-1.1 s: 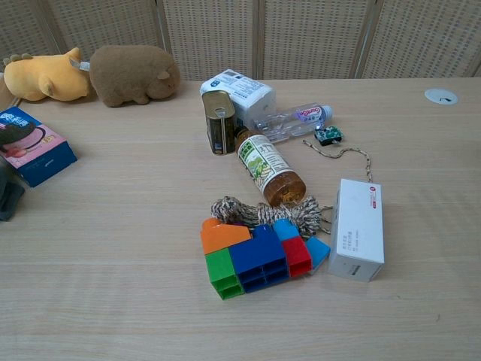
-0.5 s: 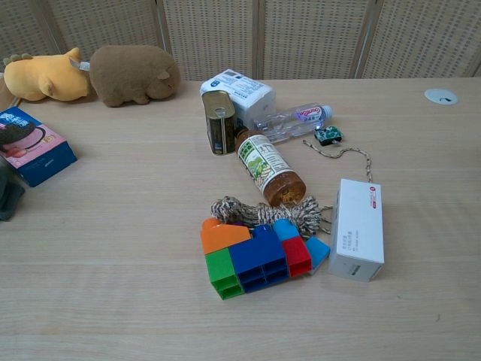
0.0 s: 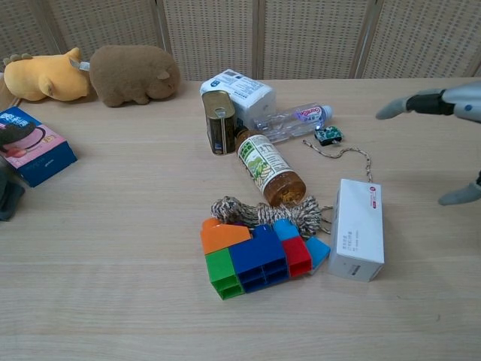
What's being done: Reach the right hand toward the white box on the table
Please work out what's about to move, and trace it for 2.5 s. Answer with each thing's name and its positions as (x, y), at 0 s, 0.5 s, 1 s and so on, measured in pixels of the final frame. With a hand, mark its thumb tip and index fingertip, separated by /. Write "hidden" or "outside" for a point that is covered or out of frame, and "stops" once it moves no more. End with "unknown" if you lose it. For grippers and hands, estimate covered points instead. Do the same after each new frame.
white cardboard box: (357, 230) (357, 230) (358, 231) (376, 238) (397, 220) (412, 148)
robot hand: (440, 202)/(377, 117) (407, 236)/(337, 161) (400, 251)/(327, 184) (408, 250)/(361, 204) (421, 227)/(397, 193) (435, 158)/(421, 121)

